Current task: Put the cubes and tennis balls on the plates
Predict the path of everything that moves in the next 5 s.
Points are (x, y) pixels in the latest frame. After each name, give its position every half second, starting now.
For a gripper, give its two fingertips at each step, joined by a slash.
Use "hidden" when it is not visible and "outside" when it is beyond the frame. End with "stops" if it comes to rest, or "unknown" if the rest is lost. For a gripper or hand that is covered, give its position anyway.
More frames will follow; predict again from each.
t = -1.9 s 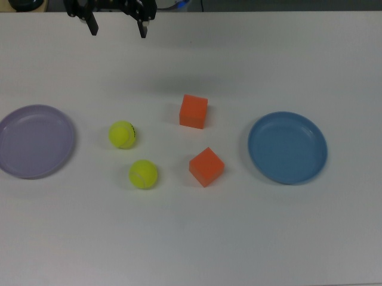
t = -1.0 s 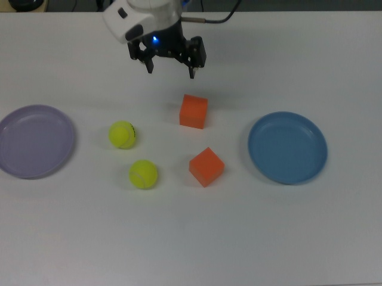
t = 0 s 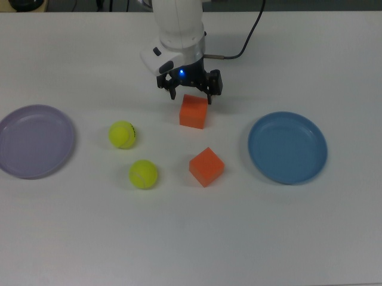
orange cube: (193, 111) (193, 111) (193, 113) (203, 114) (238, 118) (278, 124) (286, 131) (282, 135) stops
gripper: (177, 98)/(210, 102) (179, 104)/(212, 108) (180, 112)/(211, 116) (193, 116)/(216, 119) (233, 116)/(259, 116) (268, 130)/(294, 131) (274, 132)/(299, 133) (267, 131)/(303, 133) (249, 145)/(287, 151) (205, 153)/(241, 166) (187, 154)/(226, 152)

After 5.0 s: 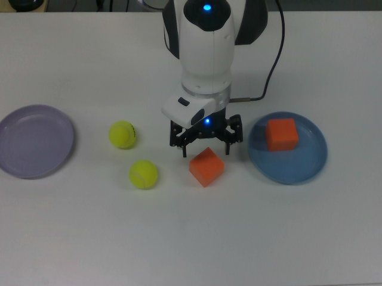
orange cube: (207, 167) (207, 167) (207, 167) (207, 167) (211, 167) (228, 163) (275, 129) (284, 121) (280, 122) (276, 119) (278, 119)
gripper: (187, 154)/(226, 152) (185, 153)/(220, 140) (189, 159)/(220, 144) (189, 171)/(221, 155) (199, 173)/(223, 161) (209, 174)/(232, 164) (266, 127)/(290, 119) (269, 122)/(292, 116) (265, 124)/(288, 118) (277, 111)/(314, 103) (211, 97)/(255, 98)

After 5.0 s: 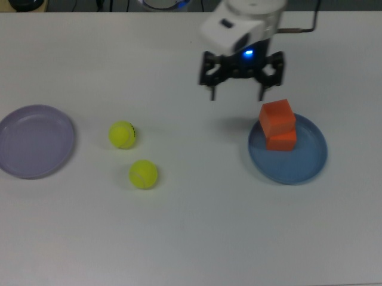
yellow tennis ball: (122, 135) (122, 135) (122, 135) (122, 135) (117, 135) (92, 137) (66, 141) (52, 146) (49, 142) (52, 140) (57, 134)
gripper: (211, 97)/(255, 98) (119, 103)/(159, 104) (108, 114)/(144, 114) (99, 124)/(134, 126) (105, 133)/(134, 134) (89, 138)/(114, 141) (49, 135)/(72, 141) (42, 142)/(71, 151) (49, 139)/(83, 147) (114, 154)/(149, 157) (131, 167)/(165, 170)

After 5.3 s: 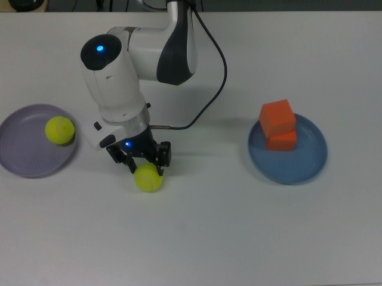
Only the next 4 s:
yellow tennis ball: (148, 177) (136, 179) (51, 153) (29, 146) (21, 152) (16, 138) (16, 124) (21, 120) (21, 120)
gripper: (136, 171)/(163, 173) (125, 172)/(148, 175) (41, 144)/(63, 151) (21, 138)/(42, 147) (30, 109)/(63, 119) (76, 56)/(119, 59) (106, 46)/(150, 48) (106, 45)/(150, 48) (105, 43)/(150, 45)

